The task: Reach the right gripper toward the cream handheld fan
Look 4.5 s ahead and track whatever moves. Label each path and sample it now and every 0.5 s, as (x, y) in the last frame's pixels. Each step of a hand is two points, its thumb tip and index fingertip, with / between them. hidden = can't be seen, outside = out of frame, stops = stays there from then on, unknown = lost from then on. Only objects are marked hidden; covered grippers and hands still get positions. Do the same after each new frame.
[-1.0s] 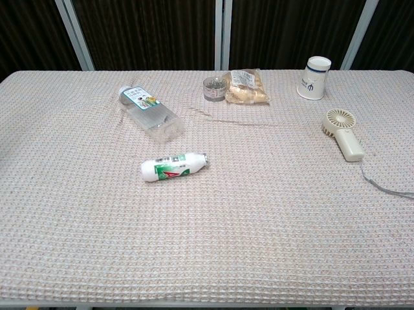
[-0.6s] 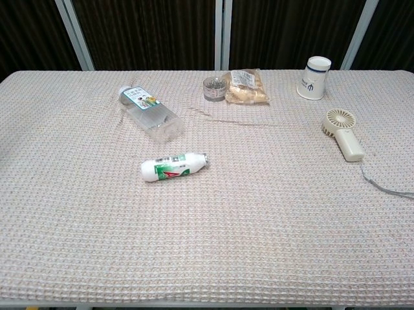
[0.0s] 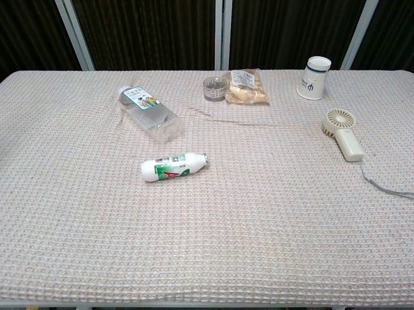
robot hand: outside outside (413, 116)/(384, 79) (408, 150)/(366, 109) (401, 167)/(355, 125) (395, 171)/(350, 130) (392, 169)/(348, 127) (391, 171)/(347, 128) (390, 175)/(347, 130) (409, 114)/(377, 71)

